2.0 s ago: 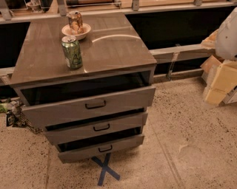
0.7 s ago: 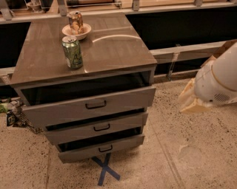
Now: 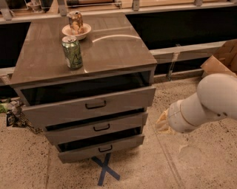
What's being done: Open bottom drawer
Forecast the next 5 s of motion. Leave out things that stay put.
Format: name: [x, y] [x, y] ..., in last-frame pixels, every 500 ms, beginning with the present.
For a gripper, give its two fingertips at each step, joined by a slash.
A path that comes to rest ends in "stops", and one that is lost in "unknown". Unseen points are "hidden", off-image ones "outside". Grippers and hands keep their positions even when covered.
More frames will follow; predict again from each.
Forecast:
robot gripper with yellow fingers: [156, 126]/[158, 131] [150, 128]/[152, 133] [147, 134]/[149, 139] [139, 132]/[144, 153] [135, 124]/[143, 163] [133, 130]/[141, 166] [132, 133]/[141, 167] [133, 135]/[139, 168] [134, 138]/[138, 169] [132, 138]/[136, 167] [130, 134]/[136, 163]

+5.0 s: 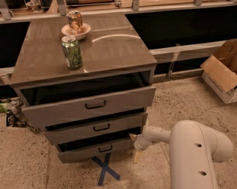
gray bottom drawer with black handle: [101, 145] [101, 145] [101, 145] [101, 145] [101, 145] [101, 145] [101, 145] [101, 148] stops
robot gripper with yellow fingers: [130, 134]/[136, 163] [126, 134]/[133, 161] [124, 133]/[131, 160] [123, 133]/[130, 159] [123, 132]/[130, 159] [124, 133]/[130, 156] [124, 135]/[126, 149] [124, 138]/[126, 148] [125, 141]/[126, 150] [124, 141]/[126, 151] [122, 139]/[125, 149]

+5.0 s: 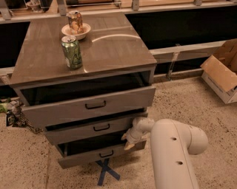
robot gripper with yellow fingers: [122, 139]/[125, 149] [121, 136]/[127, 152] [123, 142]/[124, 147] [123, 144]/[125, 146] stops

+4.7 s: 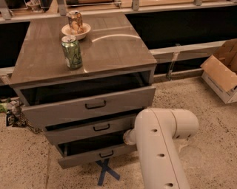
gray bottom drawer with black handle: [101, 149] [102, 151] [102, 152] [103, 154] [103, 155] [103, 155] [103, 156] [104, 157] [105, 160] [105, 162] [106, 163]
robot gripper with yellow fingers: [124, 141]/[126, 144] [124, 144]/[126, 146] [124, 146]/[126, 148] [125, 148]/[127, 150] [124, 149]/[126, 151] [123, 149]/[125, 151] [123, 151]/[125, 153] [123, 153]/[125, 156] [122, 158]/[124, 160] [121, 162]/[123, 164] [122, 165]/[124, 167]

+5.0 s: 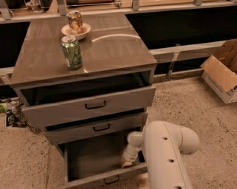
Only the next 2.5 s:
robot gripper with yellow fingers: [122, 165]/[124, 167] [124, 164]/[126, 167] [127, 164]/[129, 166] [132, 160]/[134, 163] [137, 155]/[139, 157] [139, 152]/[141, 155]

